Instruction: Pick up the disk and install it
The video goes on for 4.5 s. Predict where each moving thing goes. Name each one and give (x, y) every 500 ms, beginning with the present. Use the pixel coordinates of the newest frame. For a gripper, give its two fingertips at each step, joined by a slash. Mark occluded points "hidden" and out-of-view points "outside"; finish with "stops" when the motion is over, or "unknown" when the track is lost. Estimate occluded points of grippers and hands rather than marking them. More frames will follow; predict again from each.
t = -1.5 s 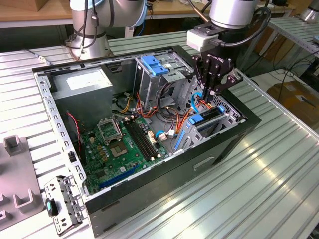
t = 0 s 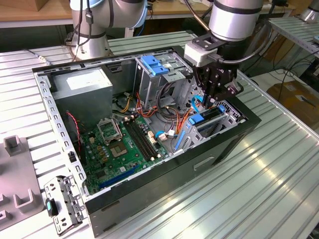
gripper: (208, 103)/(209, 105) (208, 105)/(210, 106) (208, 106)/(210, 107) (208, 107)/(210, 108) (208, 107)/(209, 108) (207, 109)/(209, 110) (207, 110)/(208, 111) (207, 107)/(211, 110) (208, 105)/(212, 108) (210, 106)/(210, 107)

